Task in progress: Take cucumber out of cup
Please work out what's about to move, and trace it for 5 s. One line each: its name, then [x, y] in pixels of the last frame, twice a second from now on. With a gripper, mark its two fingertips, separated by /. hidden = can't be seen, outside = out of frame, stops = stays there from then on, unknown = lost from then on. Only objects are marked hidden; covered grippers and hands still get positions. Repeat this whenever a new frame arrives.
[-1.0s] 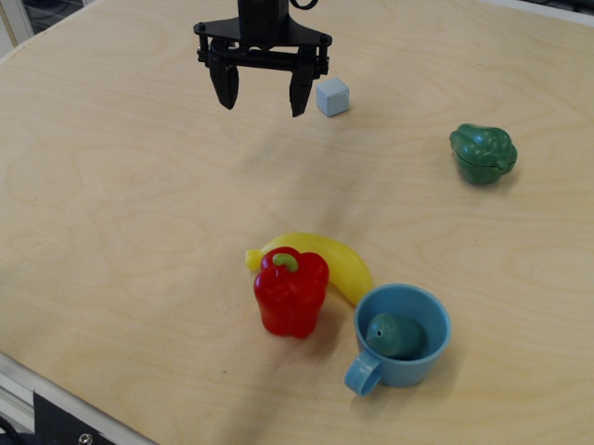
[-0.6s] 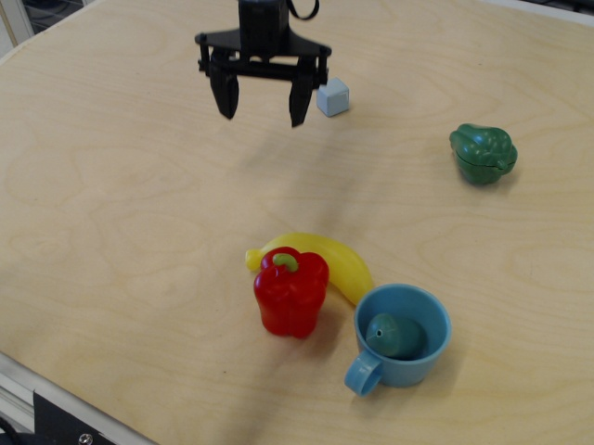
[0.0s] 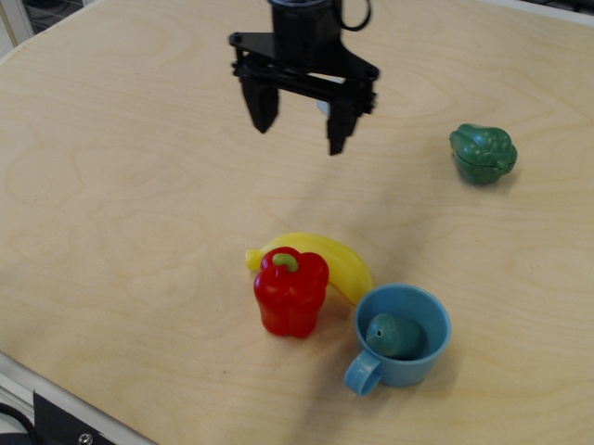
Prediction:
green toy cucumber: [395, 337] [395, 337] [395, 337] [395, 337] [395, 337] [396, 330] [394, 244] [376, 131] [320, 110] [299, 133] [275, 176]
black robot gripper: [263, 133]/[334, 154] [316, 196]/[383, 240] [356, 278]/[415, 349] [348, 300]/[407, 370] [344, 317]/[400, 389] [355, 327]/[392, 377] [349, 251]/[390, 291] [333, 143]/[379, 169] [287, 121]/[325, 136] [269, 145]/[303, 159] [245, 193]/[278, 207]

